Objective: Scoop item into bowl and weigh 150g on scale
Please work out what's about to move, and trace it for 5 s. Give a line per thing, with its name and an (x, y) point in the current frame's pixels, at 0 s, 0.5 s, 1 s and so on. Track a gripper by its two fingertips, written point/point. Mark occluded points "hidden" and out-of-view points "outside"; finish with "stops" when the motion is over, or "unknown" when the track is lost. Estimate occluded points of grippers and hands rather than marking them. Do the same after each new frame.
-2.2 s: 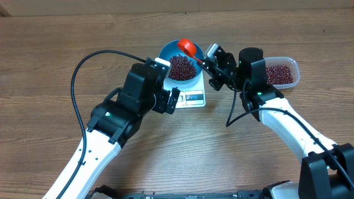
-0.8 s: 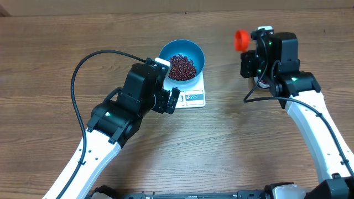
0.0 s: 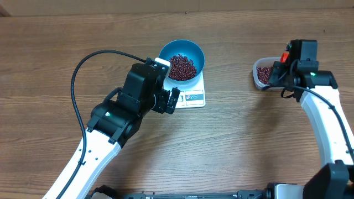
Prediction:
orange measuring scoop: (285, 57) (283, 61) (283, 62) (279, 65) (276, 68) (276, 69) (271, 69) (246, 60) (222, 51) (208, 50) (196, 50)
robot's right gripper: (279, 75)/(279, 75) (276, 77)/(276, 77) (278, 76)/(278, 76) (274, 82)/(274, 82) (264, 82)/(264, 82) (274, 82)/(274, 82) (277, 79)/(277, 79) (271, 75)/(271, 75) (233, 63)/(233, 63) (205, 61)/(205, 61) (199, 62)/(199, 62)

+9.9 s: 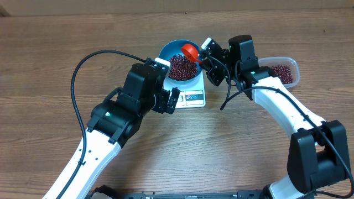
orange measuring scoop: (192, 54) (192, 53) (195, 46) (240, 43) (282, 58) (280, 64) (278, 68) (276, 71) (267, 71) (253, 63) (223, 53)
robot's right gripper: (201, 64)/(201, 64) (202, 63)/(202, 63) (205, 58)/(205, 58) (253, 51)/(253, 51) (284, 75)/(284, 75) (274, 83)/(274, 83) (264, 85)/(264, 85) (275, 83)/(275, 83) (267, 80)/(267, 80) (256, 74)/(256, 74) (236, 63)/(236, 63)

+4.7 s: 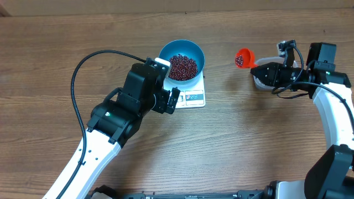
orange measuring scoop: (247, 60) (208, 49) (206, 48) (203, 47) stops
robot's right gripper: (252, 71)/(252, 71) (217, 62)/(217, 62) (207, 60)/(207, 60) (209, 59)/(209, 59) (208, 60)/(208, 60) (207, 60)/(207, 60) (207, 62)/(207, 62) (205, 62)/(205, 62) (205, 61)/(205, 61) stops

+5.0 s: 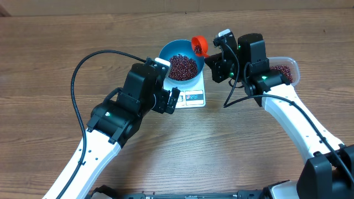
orange measuring scoop: (201, 48) (200, 50) (200, 48) (210, 49) (234, 45) (265, 50) (285, 60) (292, 63) (286, 65) (279, 73) (276, 76)
robot's right gripper: (208, 61)/(208, 61) (207, 63)/(207, 63) (207, 61)/(207, 61) (210, 63)/(210, 63) (242, 56)/(242, 56) (266, 60)/(266, 60) (289, 79)/(289, 79) (297, 79)/(297, 79) (279, 80)/(279, 81) (269, 80)/(276, 85) (260, 87)/(285, 98)

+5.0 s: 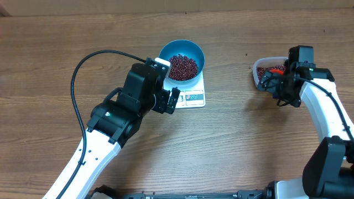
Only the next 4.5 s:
robot's left gripper: (146, 79)/(175, 90) (146, 79)/(175, 90) (146, 79)/(175, 90) (146, 79)/(175, 90) (146, 79)/(175, 90) (147, 79)/(175, 90) (152, 97)/(179, 99) (155, 100)/(181, 100) stops
robot's right gripper: (260, 87)/(285, 98) (261, 92)/(288, 96) (272, 90)/(303, 94) stops

